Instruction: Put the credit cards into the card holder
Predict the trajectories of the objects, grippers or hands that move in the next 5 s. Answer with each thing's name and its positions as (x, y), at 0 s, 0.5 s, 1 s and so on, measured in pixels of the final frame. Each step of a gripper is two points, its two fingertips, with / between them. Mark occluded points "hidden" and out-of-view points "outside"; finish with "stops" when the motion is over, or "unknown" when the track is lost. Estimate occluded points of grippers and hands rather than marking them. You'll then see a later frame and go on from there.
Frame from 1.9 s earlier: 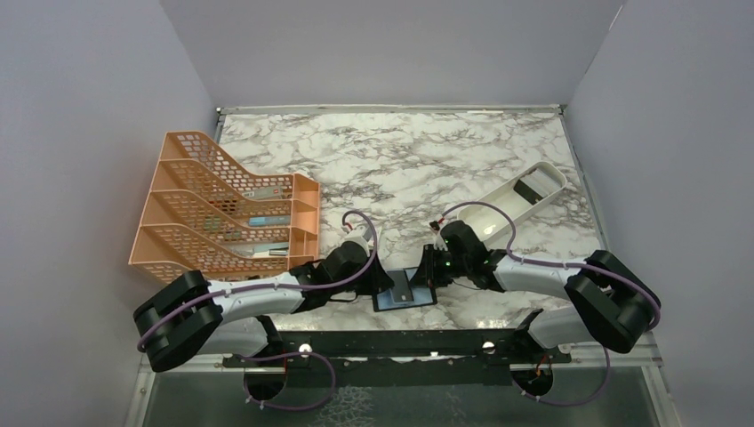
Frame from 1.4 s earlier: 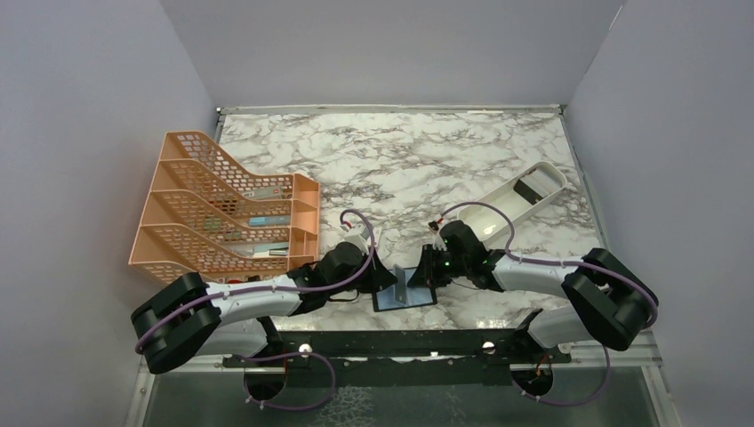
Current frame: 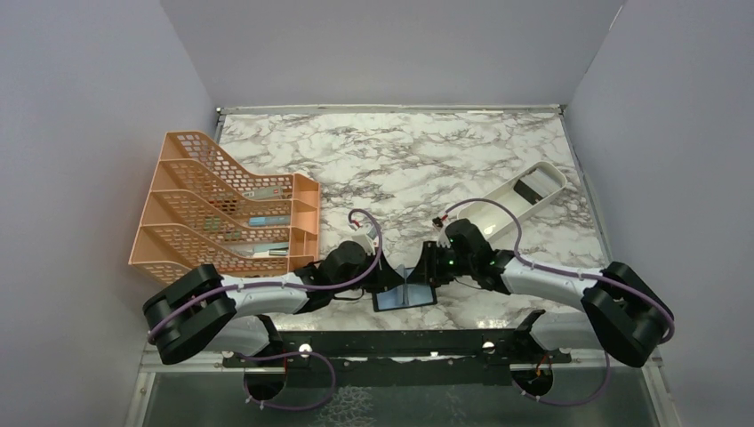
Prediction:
robot's left gripper: (404, 279)/(404, 279) (405, 280)/(405, 280) (407, 280)/(407, 280) (408, 279)/(408, 279) (408, 280)/(408, 280) (404, 278)/(406, 278) (397, 281)/(402, 282) (393, 283)/(398, 284) (381, 283)/(387, 284) stops
robot's right gripper: (407, 280)/(415, 281) (405, 278)/(416, 279) (408, 286)/(419, 286) (408, 294)/(419, 294) (415, 295)/(425, 295) (414, 294)/(425, 294) (413, 290)/(424, 290) (414, 285)/(429, 285) (412, 285)/(427, 286) (407, 283)/(421, 283) (401, 284)/(414, 285)

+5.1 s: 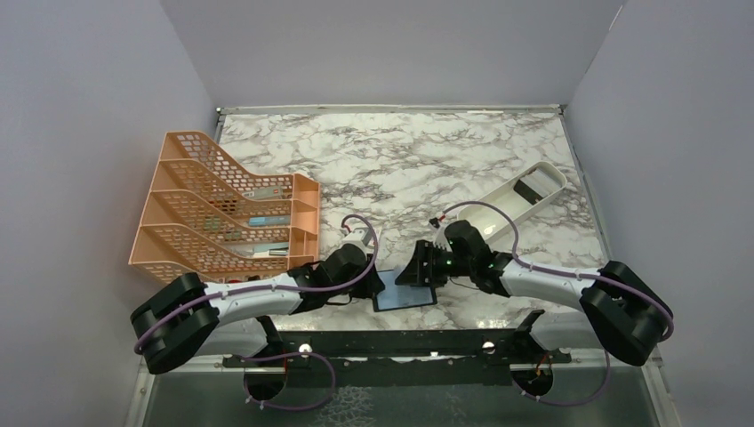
robot's left gripper: (379, 285)/(384, 285) (374, 265)/(381, 265) (363, 265)/(385, 268) (359, 242)/(390, 255) (351, 234)/(383, 250) (344, 228)/(377, 244) (343, 227)/(376, 243) (342, 226)/(375, 242) (341, 226)/(374, 241) (341, 227)/(375, 241) (350, 240)/(379, 251)
robot's right gripper: (396, 282)/(408, 283) (385, 276)/(396, 278) (388, 237)/(403, 233) (462, 170)/(483, 167) (523, 177)/(539, 173) (524, 190)/(539, 183) (529, 186)/(542, 179) (532, 183)/(539, 179) (537, 177)/(537, 177) (524, 173)/(524, 173) (502, 160)/(502, 160)

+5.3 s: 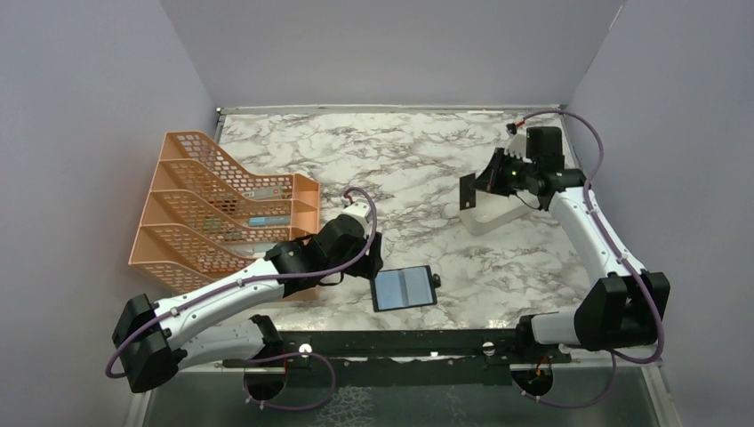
black credit card: (468, 191) (433, 249) (415, 274) (411, 279) (409, 281) stops
robot's left gripper: (360, 256)/(381, 263) (377, 278)/(377, 278) (381, 285)/(381, 285) (378, 290)/(378, 290) stops
robot's right gripper: (471, 186)/(471, 186) (438, 244)/(438, 244) (418, 271)/(418, 271) (411, 277)/(411, 277) (413, 275)/(413, 275) (414, 277)/(414, 277) (415, 279)/(415, 279) (411, 279)/(411, 279) (410, 279)/(410, 279) (404, 283)/(408, 284) (407, 276)/(416, 278)

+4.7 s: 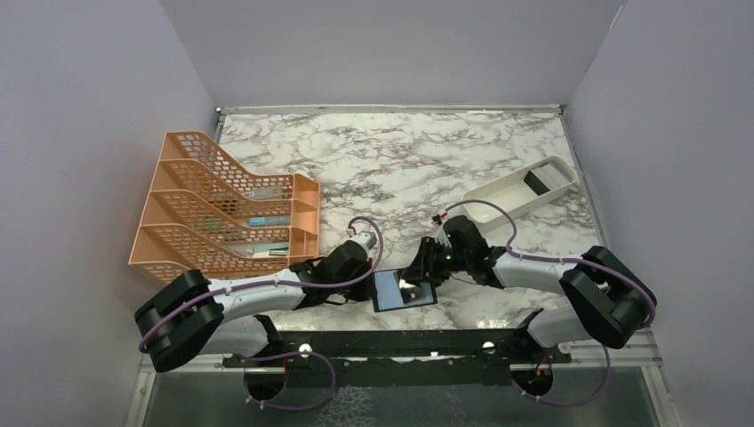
black credit card: (410, 285) (408, 286) (402, 289) stops
robot's left gripper: (377, 292)/(377, 292) (377, 292)/(377, 292) (377, 292)/(377, 292) (378, 293)/(378, 293) (382, 294)/(382, 294) (383, 295)/(383, 295) (383, 295)/(383, 295) (381, 294)/(381, 294) (380, 288)/(390, 288) (386, 286)/(398, 286) (390, 287)/(402, 286)
robot's right gripper: (404, 276)/(411, 278) (410, 279)/(413, 279) (407, 284)/(407, 284) (411, 281)/(411, 281) (405, 285)/(411, 287) (403, 285)/(413, 287) (396, 291)/(403, 293) (398, 293)/(402, 294) (408, 279)/(415, 279) (418, 285)/(423, 284) (415, 283)/(420, 283)

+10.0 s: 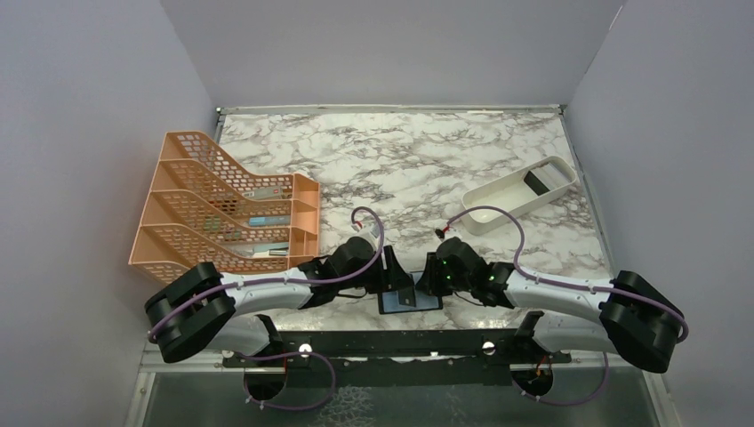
black credit card: (406, 290) (410, 289) (413, 289) (422, 290) stops
robot's left gripper: (400, 284)/(413, 282) (405, 283)/(419, 282) (411, 282)/(425, 282) (421, 281)/(435, 281) (422, 280)/(437, 281) (379, 244)/(411, 254) (350, 236)/(383, 250) (340, 233)/(374, 249) stops
robot's right gripper: (417, 286)/(422, 285) (430, 262)/(435, 262) (442, 238)/(447, 239) (449, 228)/(454, 229) (452, 219)/(458, 219) (463, 171)/(472, 170) (520, 159)/(531, 158) (530, 172)/(543, 167) (531, 182)/(543, 176) (539, 181)/(546, 178) (542, 177)/(545, 176)

